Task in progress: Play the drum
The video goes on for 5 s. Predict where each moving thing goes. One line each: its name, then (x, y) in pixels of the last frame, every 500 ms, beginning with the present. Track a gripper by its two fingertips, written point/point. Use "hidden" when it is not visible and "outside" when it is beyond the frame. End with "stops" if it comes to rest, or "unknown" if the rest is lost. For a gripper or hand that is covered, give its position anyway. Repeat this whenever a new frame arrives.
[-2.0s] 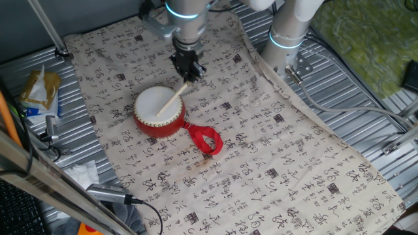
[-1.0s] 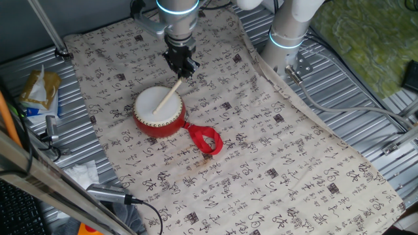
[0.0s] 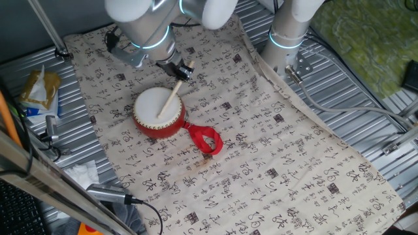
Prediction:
wooden drumstick: (175, 90) (177, 89) (176, 86) (178, 100) (180, 114) (185, 127) (193, 140) (197, 143) (198, 145) stops
gripper: (183, 80)/(180, 78) (184, 78)/(181, 77) (184, 78)/(181, 77) (187, 85)/(184, 83) (191, 107)/(189, 105) (199, 129)/(197, 126) (208, 136)/(206, 133) (212, 139)/(210, 136) stops

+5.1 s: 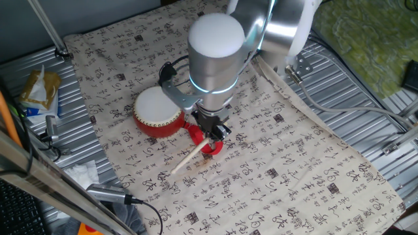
wooden drumstick: (200, 147) (204, 164) (210, 188) (210, 187) (209, 187) (209, 187) (208, 187) (208, 188) stops
gripper: (212, 139)/(209, 136) (219, 158)/(216, 155) (225, 180)/(223, 177) (224, 179)/(221, 176) (223, 181)/(221, 178) (223, 182)/(220, 179) (222, 183)/(221, 180) (223, 185)/(221, 182) stops

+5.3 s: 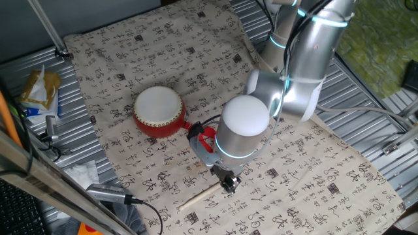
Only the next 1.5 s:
gripper: (227, 188)/(217, 176) (227, 181)/(219, 172) (226, 174)/(226, 174) (226, 173)/(226, 173)

